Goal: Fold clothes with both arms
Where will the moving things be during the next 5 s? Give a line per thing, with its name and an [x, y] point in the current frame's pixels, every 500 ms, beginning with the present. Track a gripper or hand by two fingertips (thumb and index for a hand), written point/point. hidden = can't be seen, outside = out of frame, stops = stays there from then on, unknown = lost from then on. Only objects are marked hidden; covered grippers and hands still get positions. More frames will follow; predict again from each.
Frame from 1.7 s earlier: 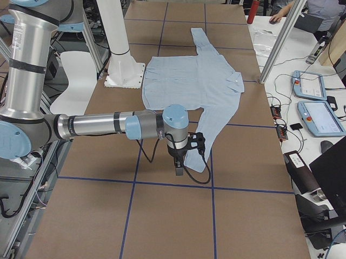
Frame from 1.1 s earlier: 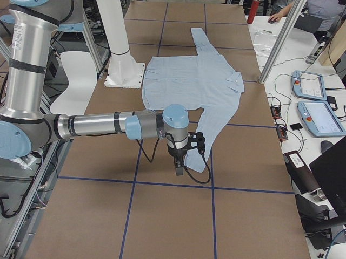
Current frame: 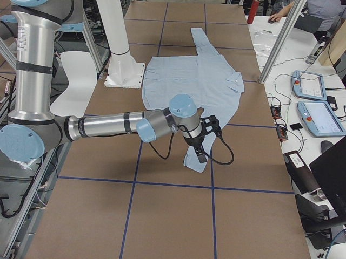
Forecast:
light blue shirt: [196, 89] [196, 89] [196, 89] [196, 89] [196, 89] [196, 89] [196, 89] [196, 88] [195, 86] [194, 83] [194, 81]
human hand on the left: [275, 22]/[269, 21] [275, 22]/[269, 21] [275, 21]/[269, 21] [284, 14]/[281, 13] [285, 13]/[282, 12] [281, 14]/[277, 13] [277, 16]/[272, 15] [275, 19]/[269, 18] [275, 22]/[268, 20] stops
robot's right gripper: [199, 143]/[205, 160] [205, 149]/[209, 166] [203, 155]/[206, 170] [199, 161]/[202, 172] [198, 164]/[201, 174] [200, 166]/[201, 172] [203, 165]/[203, 165] [211, 143]/[211, 143] [219, 109]/[219, 109] [222, 75]/[222, 75] [224, 53]/[224, 53]

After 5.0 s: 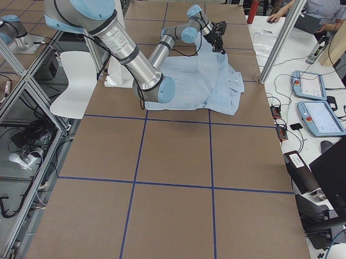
robot's left gripper: outside outside outside outside outside [203, 8]/[199, 12] [198, 19]/[195, 23] [195, 24]/[194, 27] [194, 25]/[193, 27] [193, 26]/[193, 28] [192, 28]/[192, 30]
robot's right gripper: [223, 53]/[223, 53] [218, 51]/[218, 51] [215, 45]/[215, 46] [222, 37]/[220, 44] [231, 43]/[230, 53] [230, 69]/[234, 81] [221, 94]/[227, 107] [219, 96]/[225, 110] stops

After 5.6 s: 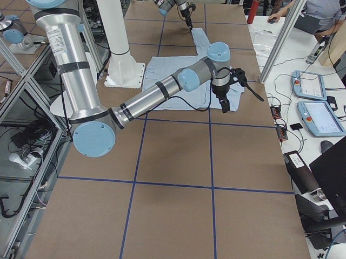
robot's left gripper: [192, 28]/[191, 30] [192, 29]/[191, 30] [191, 29]/[191, 29] [193, 30]/[193, 30] [202, 31]/[202, 31] [213, 40]/[213, 40] [217, 54]/[217, 54] [213, 66]/[213, 66] [204, 79]/[204, 79] [200, 80]/[198, 82] [200, 74]/[197, 77]
robot's right gripper: [218, 98]/[224, 112] [218, 99]/[224, 112] [218, 99]/[224, 113] [218, 99]/[224, 113] [217, 99]/[223, 113] [217, 99]/[223, 113] [217, 99]/[223, 113] [217, 99]/[223, 113] [217, 100]/[223, 114] [217, 99]/[223, 113] [216, 92]/[219, 106]

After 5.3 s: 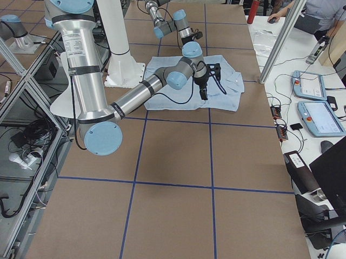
robot's left gripper: [197, 62]/[193, 65] [186, 47]/[183, 51] [168, 49]/[165, 53] [156, 53]/[154, 57] [154, 56]/[153, 58] [154, 57]/[153, 59] stops
robot's right gripper: [206, 87]/[207, 100] [180, 84]/[178, 96] [166, 88]/[164, 99] [165, 88]/[163, 99] [165, 88]/[163, 99] [165, 88]/[163, 99] [165, 88]/[163, 99] [165, 88]/[163, 99] [163, 88]/[161, 100] [159, 91]/[156, 102] [157, 101]/[155, 110]

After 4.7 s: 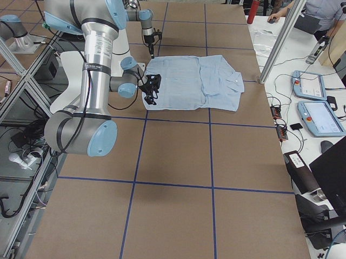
light blue shirt: [192, 83] [192, 83] [192, 83] [192, 83] [192, 83] [192, 82] [191, 80] [190, 76] [193, 77] [196, 77] [199, 78]
robot's left gripper: [153, 59]/[153, 59] [154, 59]/[154, 59] [154, 58]/[154, 58] [155, 58]/[155, 58] [155, 58]/[155, 58] [155, 58]/[155, 58] [153, 50]/[153, 50] [147, 28]/[147, 28] [162, 34]/[162, 34] [185, 37]/[185, 37] [199, 34]/[199, 34]
robot's right gripper: [157, 96]/[155, 107] [156, 104]/[155, 110] [154, 106]/[153, 111] [153, 108]/[152, 112] [151, 108]/[151, 111] [150, 109]/[150, 109] [150, 96]/[150, 96] [148, 73]/[148, 73] [161, 66]/[161, 66] [189, 69]/[189, 69] [208, 69]/[208, 69]

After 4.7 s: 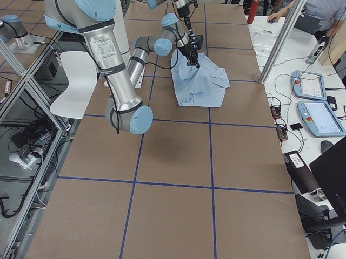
robot's left gripper: [193, 34]/[193, 34] [205, 42]/[205, 42] [212, 50]/[212, 50] [216, 45]/[216, 45] [216, 46]/[216, 46] [214, 45]/[214, 47] [200, 42]/[197, 47] [186, 51]/[184, 56] [184, 53]/[183, 57] [184, 55]/[182, 58] [183, 57]/[182, 59]
robot's right gripper: [200, 67]/[200, 67] [213, 78]/[213, 78] [217, 95]/[217, 95] [219, 98]/[219, 98] [221, 98]/[221, 99] [223, 95]/[222, 98] [221, 88]/[219, 98] stops

